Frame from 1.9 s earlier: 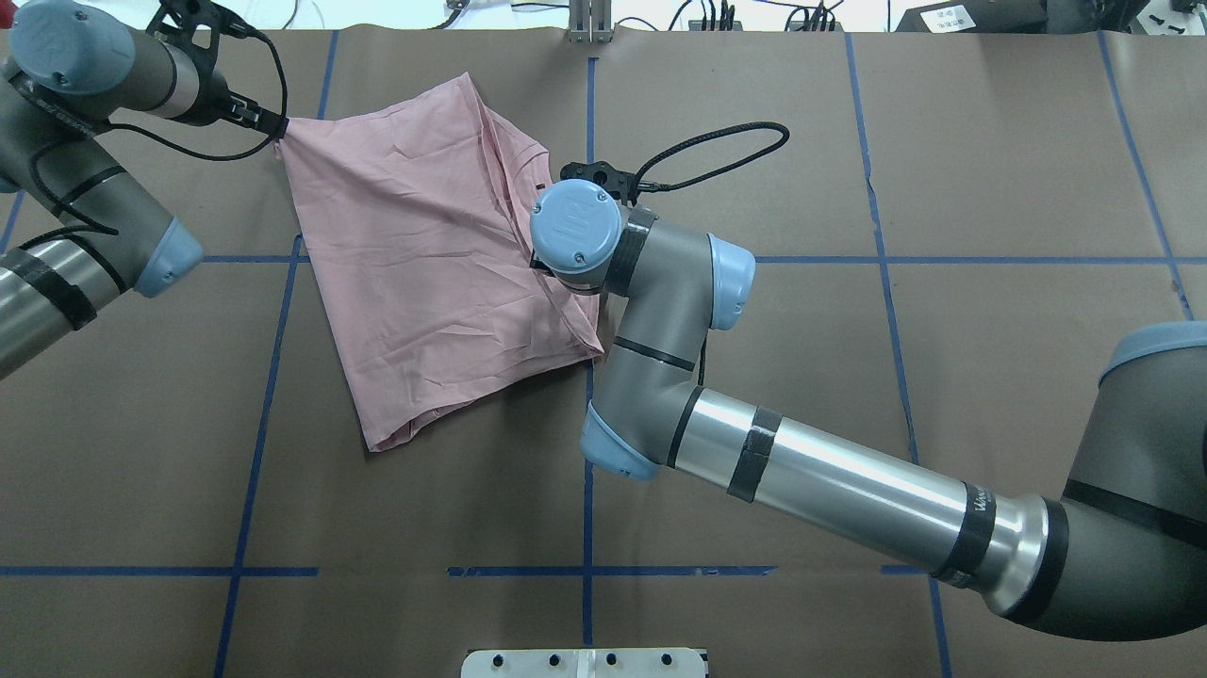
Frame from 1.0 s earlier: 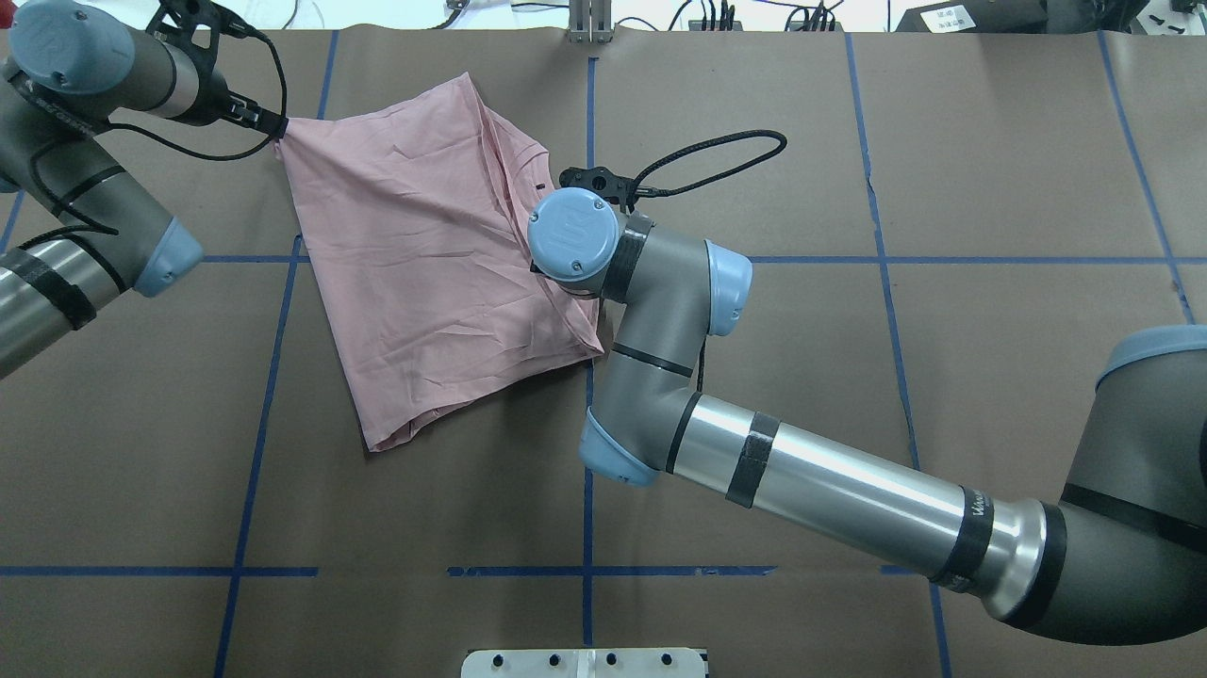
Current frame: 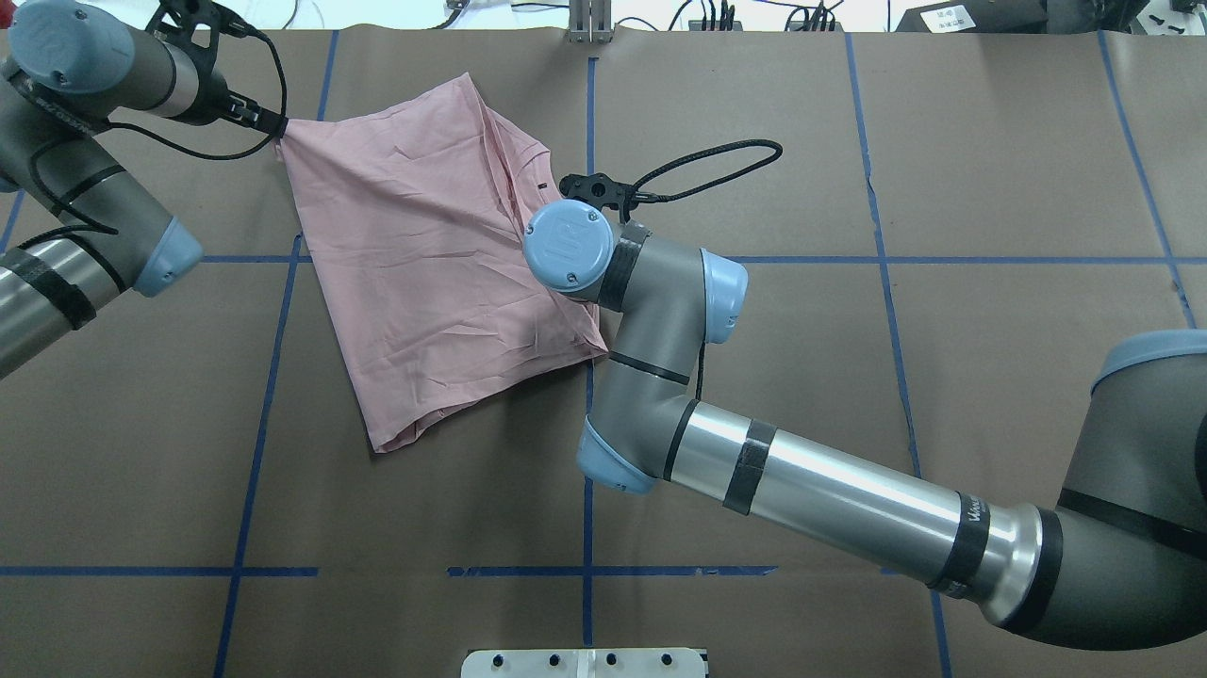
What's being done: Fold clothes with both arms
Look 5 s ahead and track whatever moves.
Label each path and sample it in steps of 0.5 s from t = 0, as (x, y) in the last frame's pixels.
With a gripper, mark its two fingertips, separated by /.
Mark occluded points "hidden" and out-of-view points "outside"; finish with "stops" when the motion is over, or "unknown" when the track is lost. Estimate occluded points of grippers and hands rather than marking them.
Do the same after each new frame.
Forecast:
pink shirt: (434, 262) (488, 293) (543, 325) (569, 344) stops
robot's left gripper: (221, 98)/(282, 126) (223, 94)/(285, 122) (226, 93)/(288, 121) (231, 94)/(292, 122) (250, 118)/(308, 144) (290, 250)/(350, 260) (366, 409)/(422, 401) (413, 473)/(449, 464) (424, 512)/(459, 503) stops
robot's right gripper: (595, 285)/(596, 285) (616, 289)/(617, 289) (693, 375)/(694, 376) (706, 448)/(708, 448) (684, 455)/(729, 457) (670, 457)/(746, 461) stops

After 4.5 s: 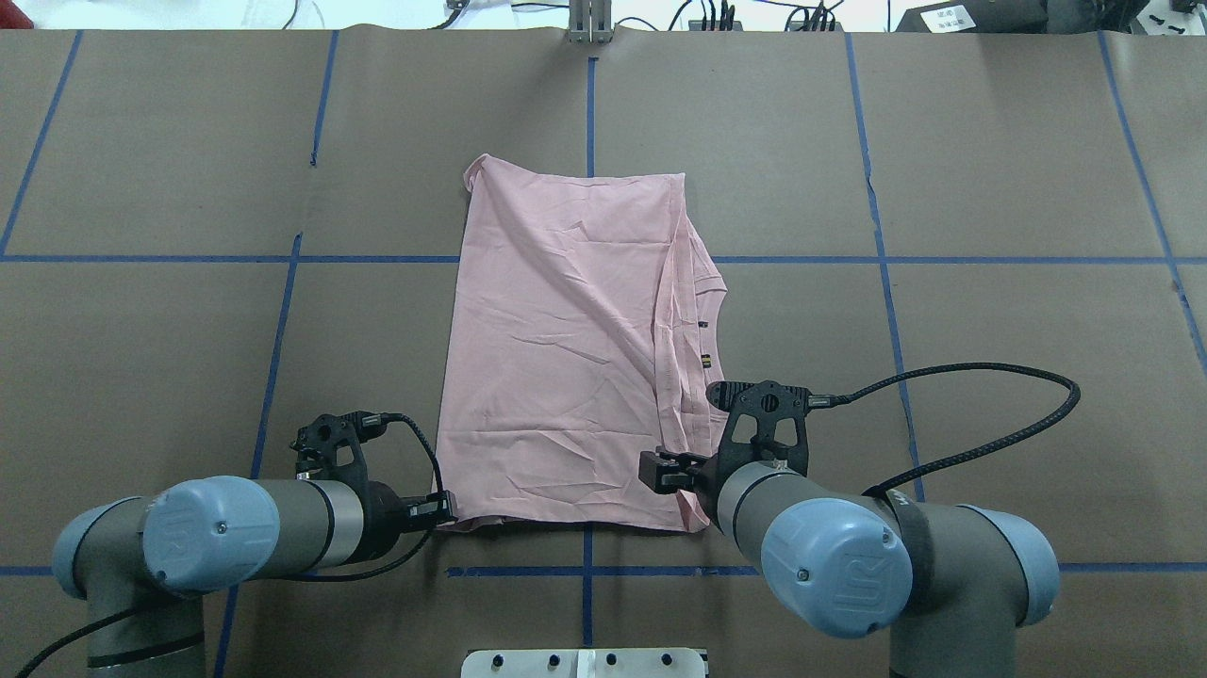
robot's right gripper: (660, 455)/(737, 460) (661, 455)/(737, 460) (659, 455)/(736, 460) (659, 455)/(736, 460) (659, 456)/(736, 460) (637, 469)/(713, 479) (636, 474)/(704, 484) (652, 472)/(708, 480) stops

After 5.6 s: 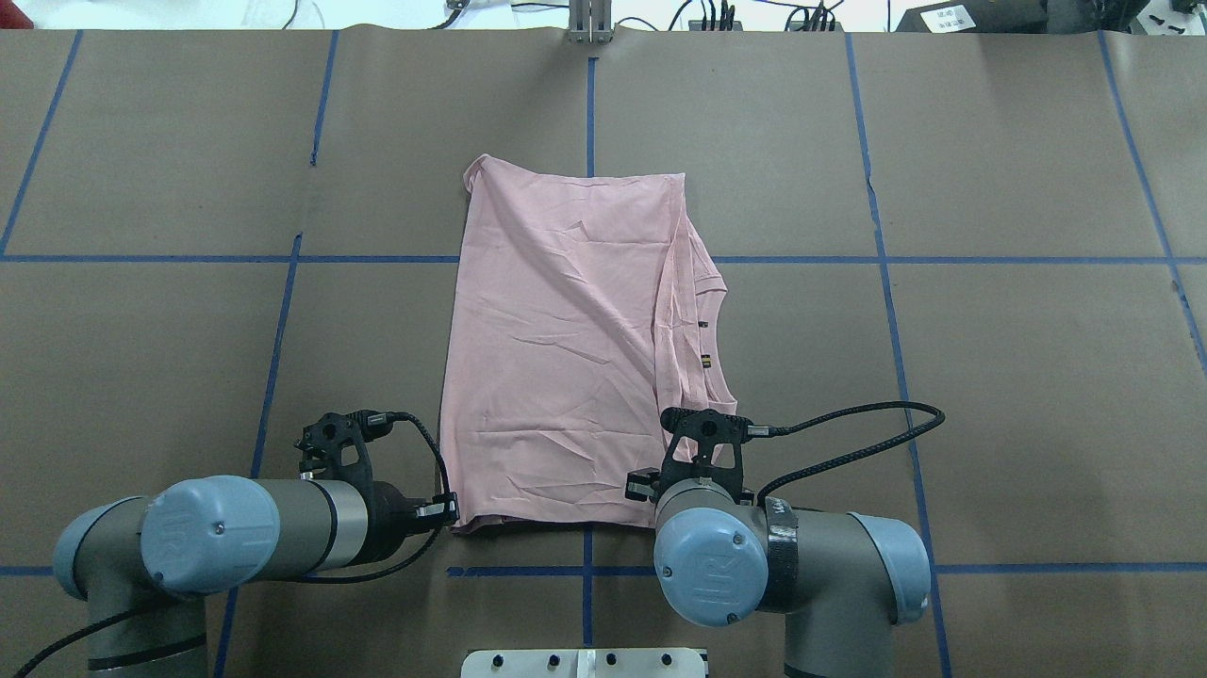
pink shirt: (575, 352) (575, 352) (576, 353) (579, 365) (579, 405) (583, 413) (588, 418) (589, 403) (591, 387) (595, 375) (585, 365)
robot's left gripper: (451, 513)/(452, 513) (451, 514)/(452, 513) (452, 513)/(453, 513) (456, 513)/(456, 513) (442, 542)/(443, 542) (430, 565)/(431, 565) (462, 461)/(462, 461) (459, 344)/(459, 344) (457, 322)/(457, 322) (448, 309)/(449, 309) (377, 232)/(416, 237)
robot's right gripper: (671, 474)/(695, 478) (668, 475)/(705, 480) (680, 475)/(691, 477) (679, 470)/(681, 471) (687, 475)/(690, 476) (718, 496)/(721, 497) (687, 434)/(690, 435) (667, 342)/(670, 343) (656, 310)/(658, 310) (666, 291)/(675, 293) (667, 235)/(722, 234)

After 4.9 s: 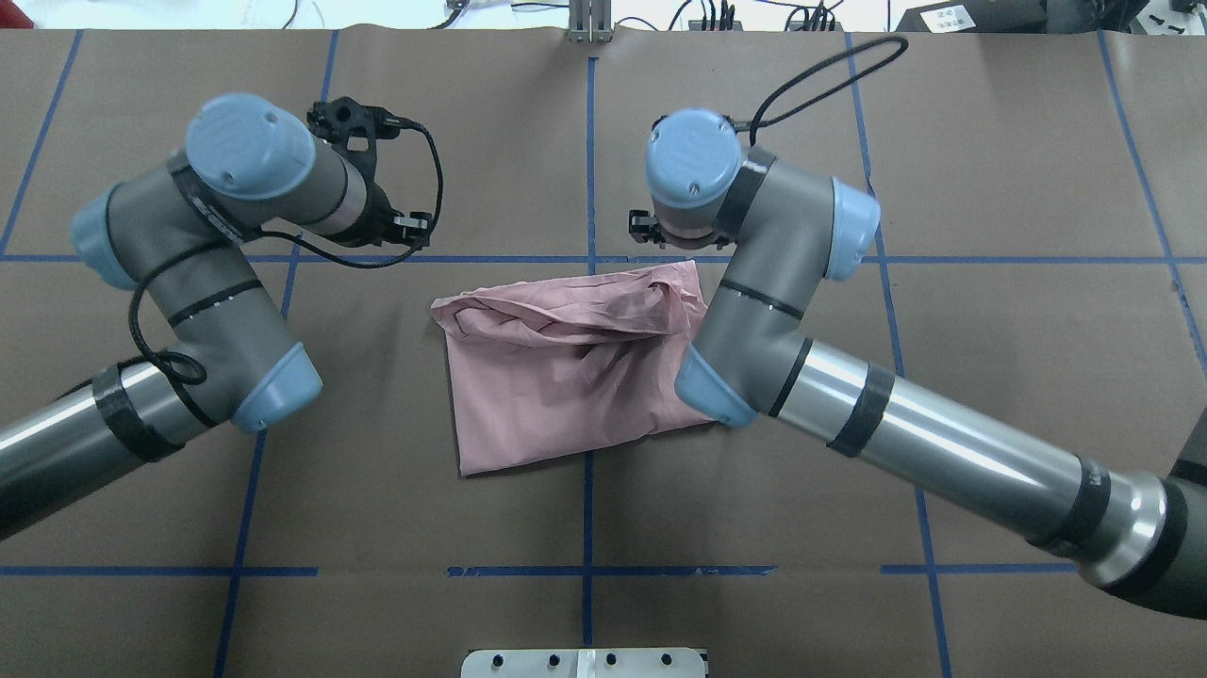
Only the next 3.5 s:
robot's left gripper: (388, 242)/(421, 245) (338, 210)/(405, 225) (176, 186)/(245, 220) outside outside outside stops
robot's right gripper: (668, 244)/(712, 245) (685, 217)/(753, 212) (798, 203)/(871, 189) (1040, 235)/(1118, 213) (1150, 277)/outside outside outside outside

